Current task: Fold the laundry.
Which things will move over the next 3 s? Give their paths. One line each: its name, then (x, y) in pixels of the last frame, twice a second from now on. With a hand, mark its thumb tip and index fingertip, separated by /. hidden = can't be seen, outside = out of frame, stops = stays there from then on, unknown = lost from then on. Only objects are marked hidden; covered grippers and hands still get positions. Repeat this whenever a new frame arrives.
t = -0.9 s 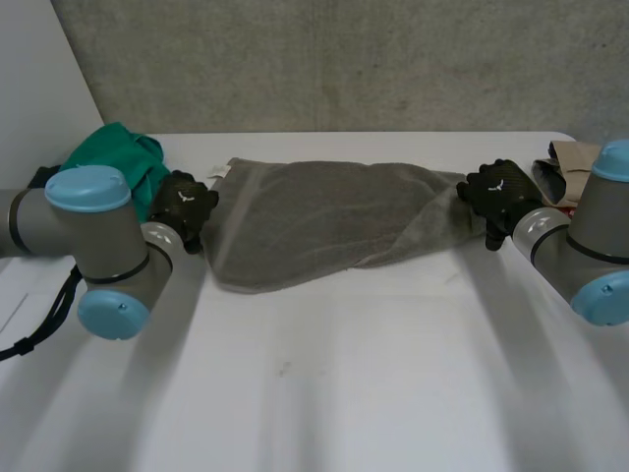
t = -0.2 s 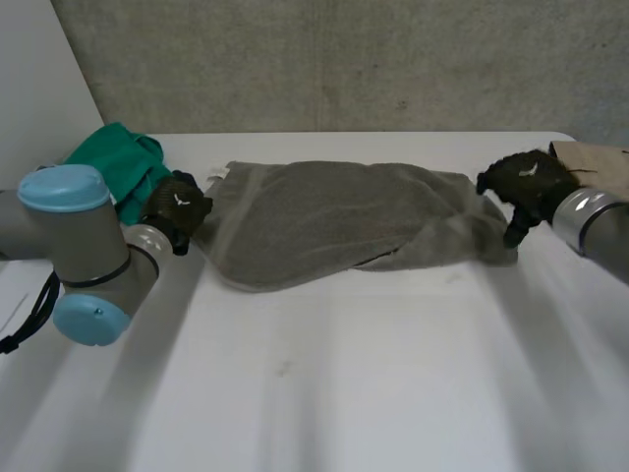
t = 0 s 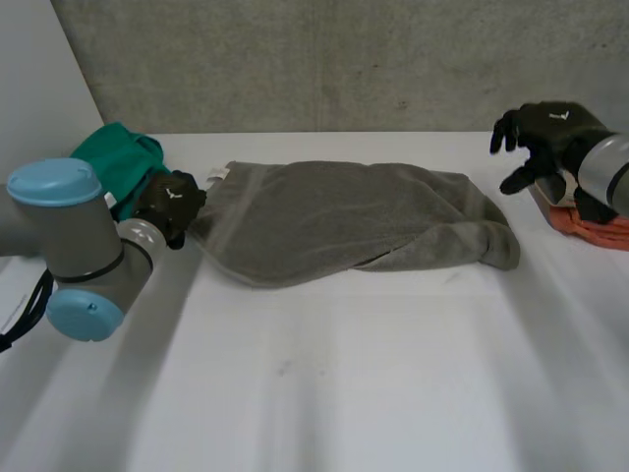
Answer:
gray-brown towel: (341, 219) (347, 214) (352, 286) (346, 106) (349, 133) (356, 231) (357, 231)
left black robot hand: (183, 239)/(194, 222) (165, 202)/(173, 190) (139, 280)/(143, 267) outside outside (170, 215)/(175, 203) (167, 209)/(171, 198)
right black robot hand: (504, 190)/(493, 150) (481, 249)/(468, 210) (558, 304)/(537, 285) outside outside (516, 267)/(492, 228) (514, 264)/(485, 228)

